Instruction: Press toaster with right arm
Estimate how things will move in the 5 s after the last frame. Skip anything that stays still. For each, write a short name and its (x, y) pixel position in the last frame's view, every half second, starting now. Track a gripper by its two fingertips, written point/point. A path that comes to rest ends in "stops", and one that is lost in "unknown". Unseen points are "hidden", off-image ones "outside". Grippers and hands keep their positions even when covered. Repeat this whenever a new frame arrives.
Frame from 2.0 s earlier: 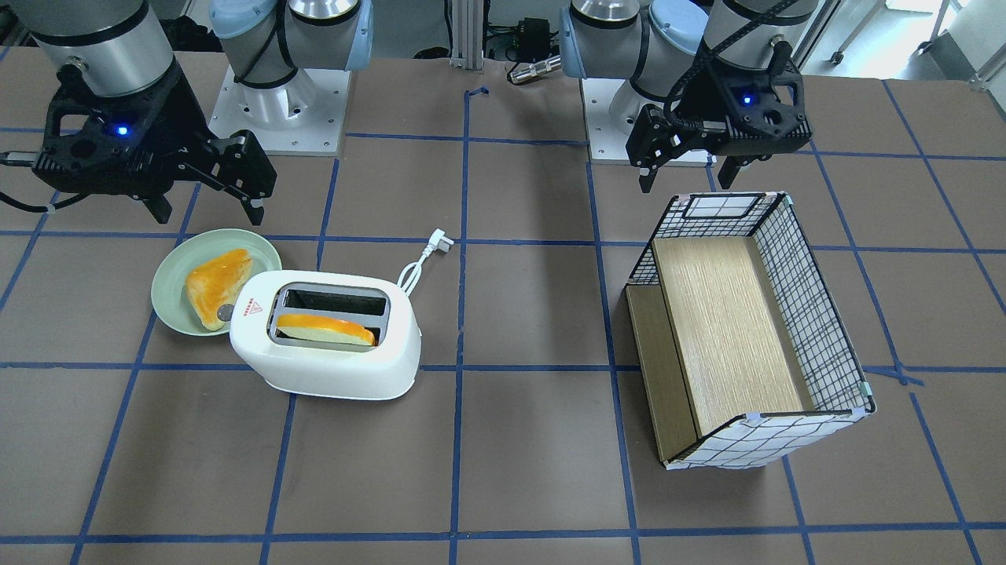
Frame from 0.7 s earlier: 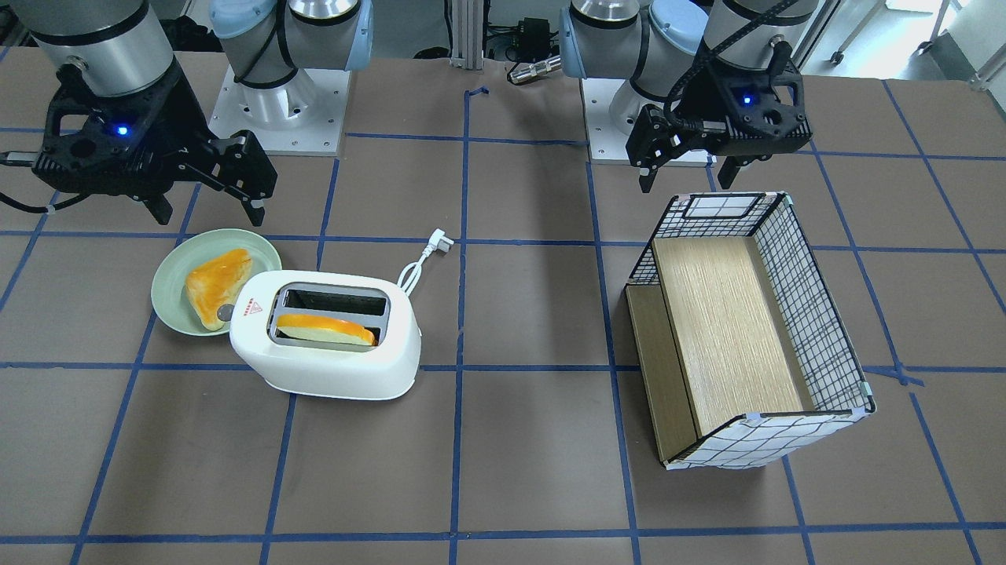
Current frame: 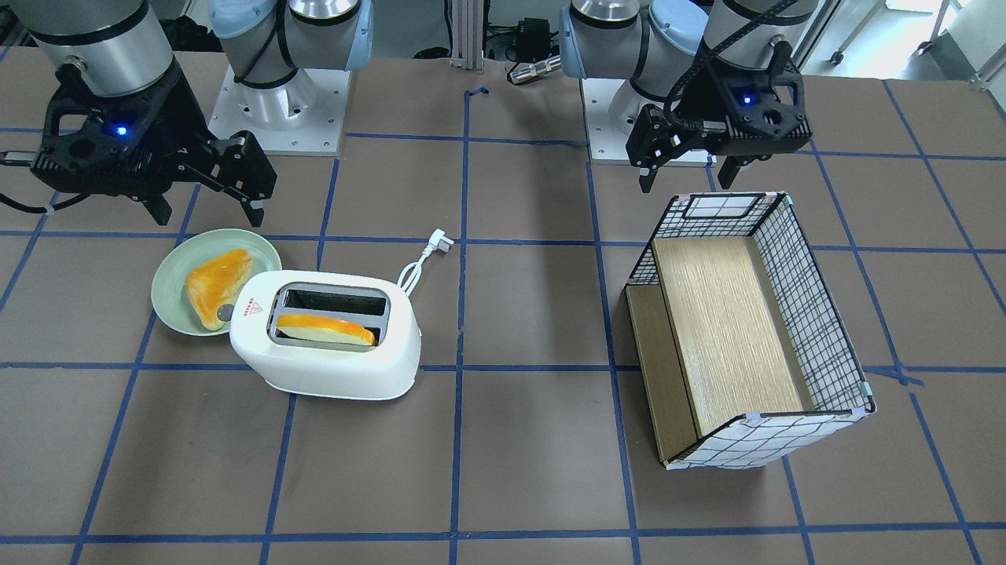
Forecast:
robot's right gripper: (256, 220)/(170, 217) (241, 225)/(153, 225) (173, 245)/(88, 253) (158, 294)/(129, 302) (167, 302)/(167, 302) (183, 298)/(182, 298) (194, 309)/(194, 309) (221, 306)/(221, 306) (228, 308)/(228, 308) (229, 317)/(229, 317) (232, 323)/(232, 323)

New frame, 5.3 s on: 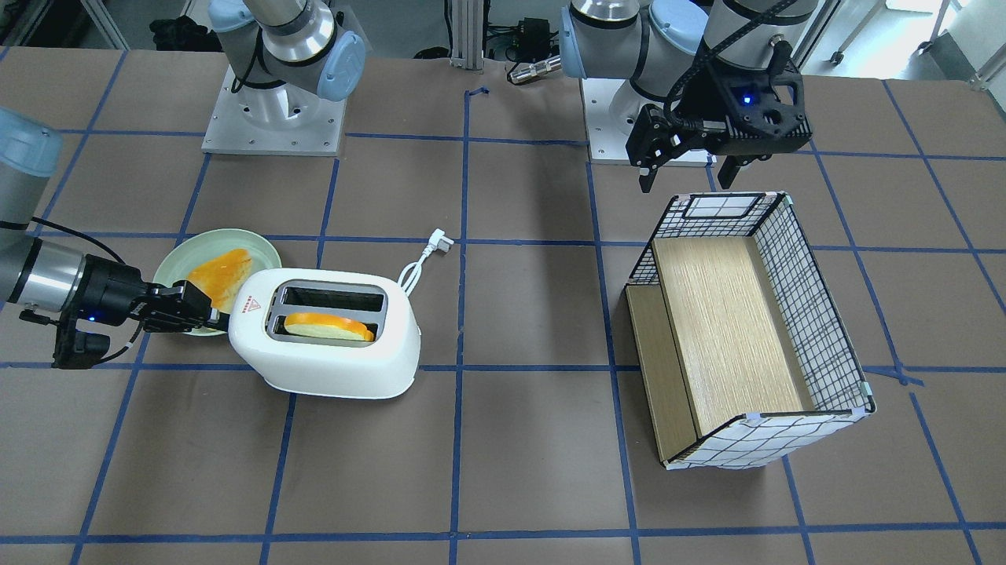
robot's right gripper: (234, 324)/(234, 324) (237, 324)/(237, 324) (224, 323)/(224, 323) (179, 311)/(179, 311) (106, 264)/(105, 264) (54, 228)/(47, 227) (101, 218)/(60, 213) (181, 218)/(97, 203) (219, 223)/(134, 209) (249, 222)/(164, 212) (250, 221)/(163, 216)

